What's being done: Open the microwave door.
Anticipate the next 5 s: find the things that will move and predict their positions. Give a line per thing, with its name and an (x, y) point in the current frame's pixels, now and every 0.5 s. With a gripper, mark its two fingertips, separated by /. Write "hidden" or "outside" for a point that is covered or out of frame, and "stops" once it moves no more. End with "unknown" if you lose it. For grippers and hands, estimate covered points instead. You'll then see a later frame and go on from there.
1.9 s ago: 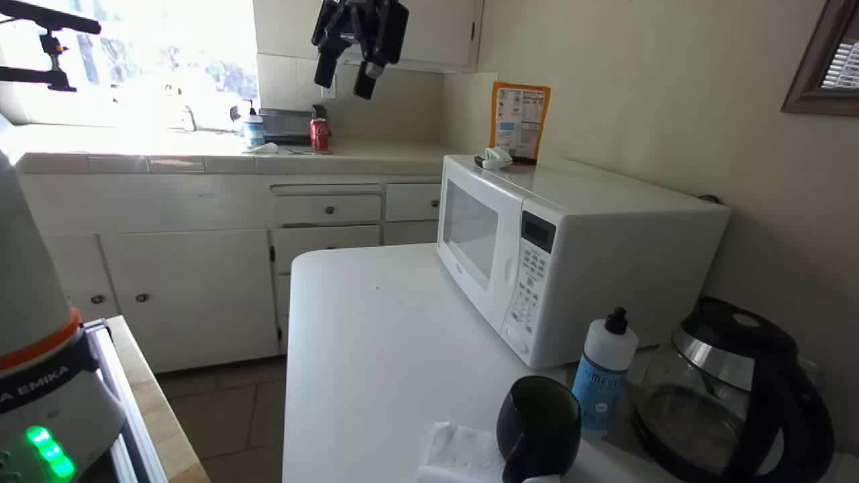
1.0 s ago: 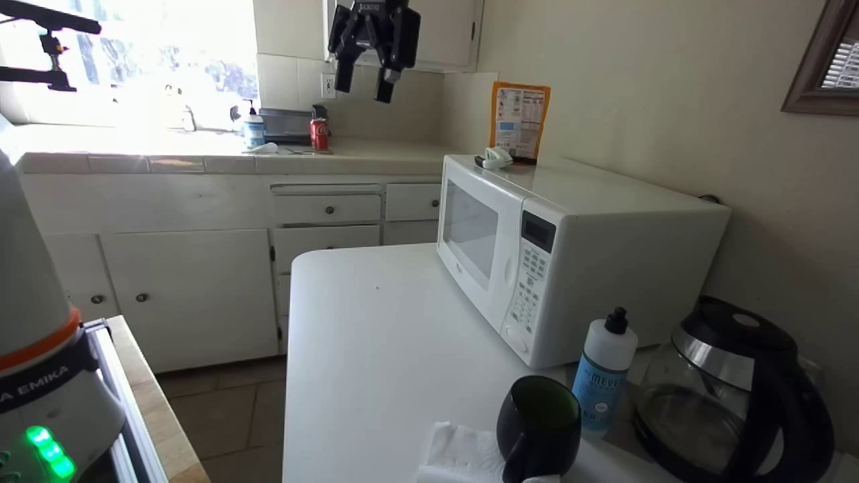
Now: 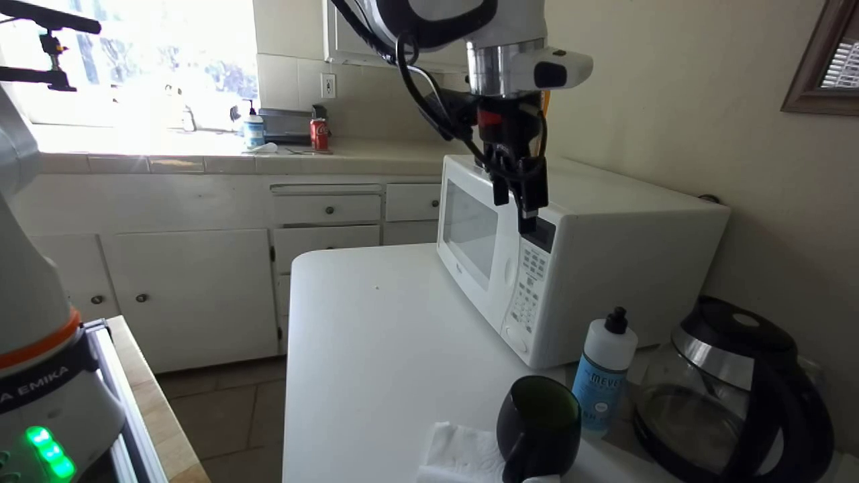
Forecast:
gripper: (527, 232)/(503, 206) (524, 249)/(502, 221) (508, 273)/(488, 241) (493, 298)/(469, 260) (449, 300)/(429, 265) (437, 319)/(420, 284) (447, 304)/(427, 271) (459, 309)/(439, 276) (461, 348)/(442, 313) (482, 337)/(469, 316) (505, 332)/(504, 332)

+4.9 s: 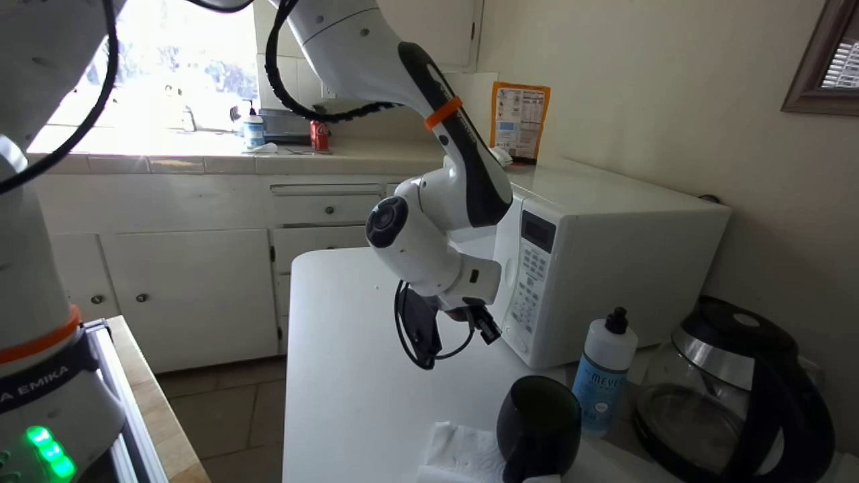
white microwave door: (474, 233) (474, 233) (474, 233) (474, 233) (474, 233) (473, 234) (472, 234) (470, 235) (465, 236) (459, 236) (450, 237)
gripper: (498, 333)/(496, 331) (513, 332)/(513, 332) (502, 350)/(501, 350) (510, 344)/(510, 343) (510, 344)/(510, 343) (511, 342)/(510, 341) (516, 340)/(516, 340) (508, 351)/(508, 351) (476, 397)/(476, 397) (425, 386)/(425, 386) (425, 302)/(425, 301)

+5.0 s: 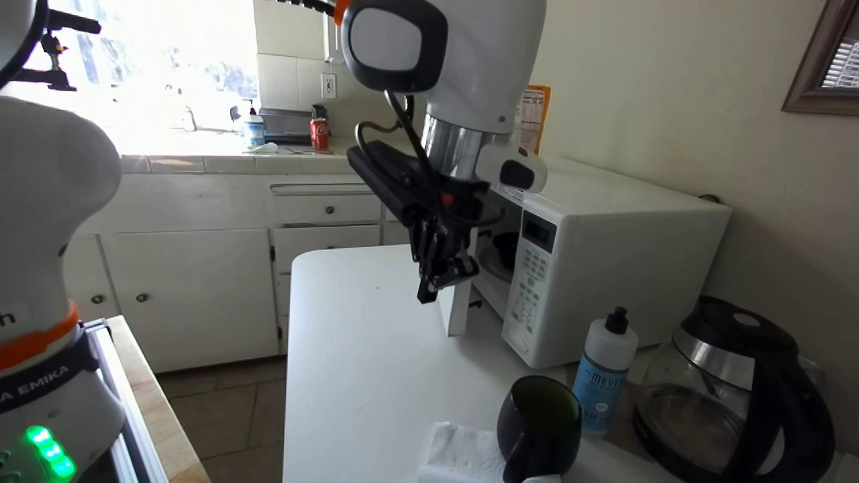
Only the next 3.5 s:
white microwave door: (450, 237) (446, 238) (442, 239) (429, 238) (413, 237) (399, 233) (384, 226) (374, 221)
gripper: (425, 302)/(425, 301) (437, 215)/(437, 214) (460, 187)/(460, 187) (463, 196)/(463, 195) (430, 210)/(430, 209) (410, 194)/(410, 194) (441, 188)/(434, 180) (463, 197)/(437, 179)

